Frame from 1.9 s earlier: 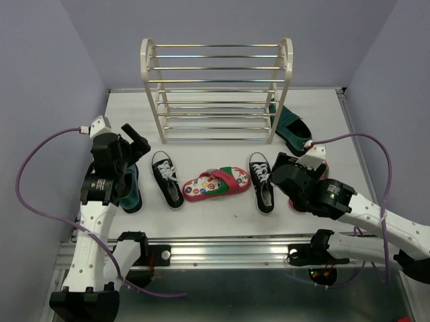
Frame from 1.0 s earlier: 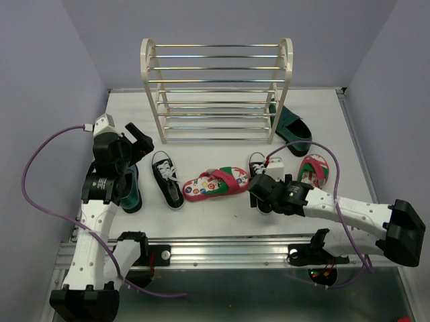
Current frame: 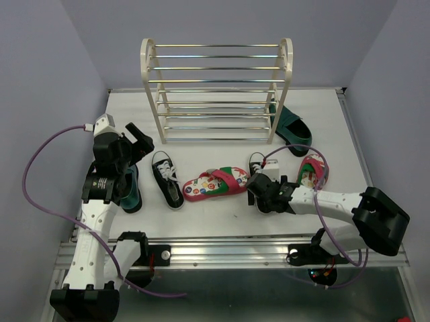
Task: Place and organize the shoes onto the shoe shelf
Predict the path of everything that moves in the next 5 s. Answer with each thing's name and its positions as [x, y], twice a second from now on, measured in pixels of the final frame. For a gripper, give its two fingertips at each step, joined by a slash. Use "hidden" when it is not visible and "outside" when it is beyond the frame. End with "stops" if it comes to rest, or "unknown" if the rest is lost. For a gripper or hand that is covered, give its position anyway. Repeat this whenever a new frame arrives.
black sneaker with white laces: [261, 183] [262, 185] [266, 168] [255, 158] [255, 152] [254, 152] [250, 138] [249, 128] [248, 121] [250, 113] [252, 109]
robot's left gripper: [131, 151]/[151, 139] [130, 151]/[150, 139] [131, 148]/[150, 134] [135, 125]/[155, 116] [138, 101]/[160, 99] [146, 90]/[162, 91] [152, 88]/[162, 89] [155, 89]/[163, 90] [158, 90]/[165, 92] stops
robot's right gripper: [254, 196]/[276, 195] [256, 196]/[272, 195] [259, 183]/[275, 182] [251, 170]/[267, 170] [251, 164]/[267, 163] [250, 165]/[265, 164] [245, 149]/[260, 149] [244, 140]/[258, 139] [244, 130]/[259, 129] [247, 126]/[261, 125] [247, 121]/[261, 121]

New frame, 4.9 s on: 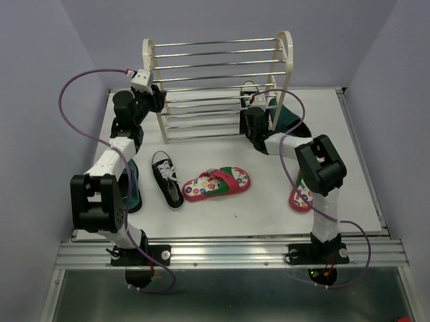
robot's left gripper: [159, 89]/[166, 91] [160, 90]/[167, 92] [162, 92]/[167, 93] [162, 92]/[167, 93] [163, 92]/[167, 93] [163, 92]/[168, 93] [163, 91]/[168, 93] [157, 94]/[177, 98] [147, 119]/[167, 111] [154, 180]/[171, 167] [156, 194]/[174, 180]
robot's right gripper: [247, 122]/[261, 122] [245, 117]/[265, 118] [244, 118]/[265, 118] [245, 120]/[266, 118] [246, 113]/[268, 112] [245, 128]/[265, 127] [250, 128]/[268, 127] [246, 126]/[266, 124] [254, 137]/[276, 136] [260, 140]/[282, 141] [260, 145]/[283, 146]

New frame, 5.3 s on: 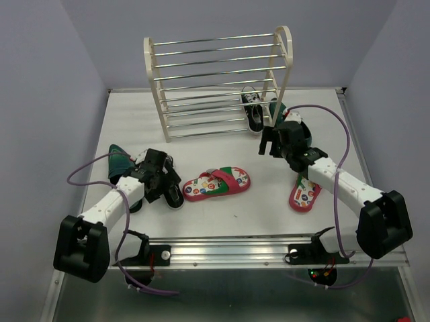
black sneaker with white laces: [167, 180] [167, 180] [167, 180] [167, 180] [167, 178] [173, 170] [185, 161] [192, 152] [198, 143] [204, 135] [212, 121]
robot's left gripper: [159, 196]/[177, 183] [163, 201]/[181, 188] [161, 202]/[179, 189] [164, 200]/[179, 190] [161, 199]/[177, 190] [162, 187]/[179, 181] [174, 178]/[191, 175] [181, 171]/[197, 168] [189, 159]/[205, 155] [196, 152]/[211, 147] [206, 137]/[220, 130]
robot's right gripper: [261, 145]/[284, 146] [262, 144]/[285, 146] [264, 145]/[286, 147] [264, 146]/[286, 147] [266, 144]/[289, 145] [274, 111]/[299, 113] [276, 92]/[295, 90] [274, 82]/[284, 80] [276, 86]/[280, 85] [274, 90]/[279, 89] [275, 91]/[279, 90]

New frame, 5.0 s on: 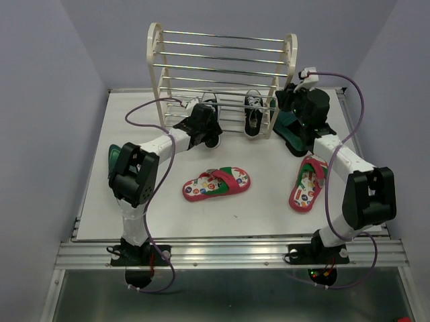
black sneaker with white laces: [212, 121] [213, 119] [216, 119] [216, 120] [215, 113] [219, 103] [221, 102] [223, 108] [222, 112] [219, 120] [217, 123]
cream shoe rack with metal bars: [220, 81] [223, 79] [224, 77] [223, 79] [221, 80] [222, 77] [225, 73] [225, 74] [224, 76] [217, 84] [215, 87]
robot's left gripper: [206, 137]/[220, 130] [207, 136]/[222, 131] [208, 135]/[222, 131] [209, 136]/[223, 131] [208, 131]/[222, 126] [209, 121]/[224, 117] [211, 117]/[226, 114] [210, 115]/[229, 111] [212, 116]/[231, 114] [210, 127]/[229, 128] [205, 129]/[225, 130]

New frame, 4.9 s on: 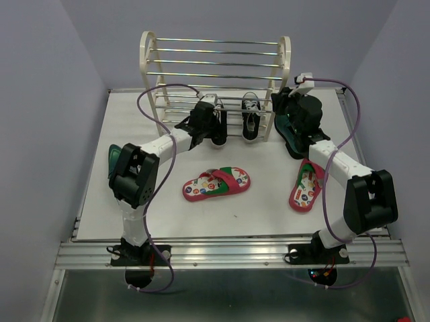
pink and green patterned sandal: [216, 184] [216, 184] [216, 184] [216, 184] [216, 184] [216, 184] [216, 184] [219, 184] [229, 185] stops
robot's left gripper: [206, 130]/[226, 131] [190, 137]/[211, 138] [171, 149]/[193, 145] [150, 147]/[170, 136] [152, 147]/[172, 136] [168, 149]/[188, 145] [185, 176]/[204, 174] [185, 182]/[203, 180] [204, 201]/[220, 204] [200, 198]/[219, 200] [206, 191]/[224, 199]
robot's right gripper: [270, 95]/[275, 94] [270, 95]/[276, 95] [261, 105]/[282, 104] [260, 115]/[284, 114] [271, 143]/[294, 146] [269, 148]/[292, 152] [267, 151]/[289, 153] [266, 153]/[288, 154] [267, 153]/[289, 154] [266, 156]/[288, 157] [266, 157]/[288, 158]

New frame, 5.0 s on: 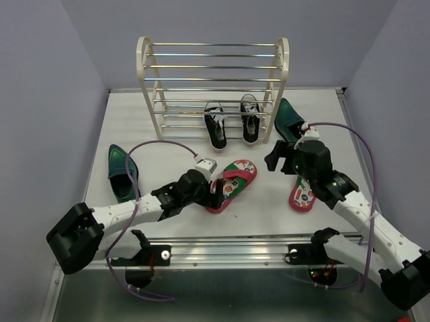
pink and green patterned sandal: [231, 186] [233, 186] [233, 186] [233, 186] [232, 179] [224, 172] [216, 140] [205, 115] [208, 99] [211, 92] [214, 94]
robot's left gripper: [205, 191]/[224, 198] [213, 194]/[231, 204] [213, 194]/[232, 204] [217, 195]/[231, 202] [212, 189]/[228, 197] [204, 186]/[221, 193] [198, 158]/[218, 161] [189, 132]/[210, 131] [196, 112]/[216, 111] [202, 106]/[221, 105] [201, 101]/[224, 99]
robot's right gripper: [266, 157]/[288, 158] [268, 157]/[289, 157] [269, 157]/[290, 158] [269, 158]/[291, 159] [274, 138]/[297, 140] [266, 109]/[290, 109] [270, 99]/[285, 99] [274, 96]/[281, 96] [272, 97]/[278, 97] [272, 98]/[277, 99] [269, 100]/[278, 100]

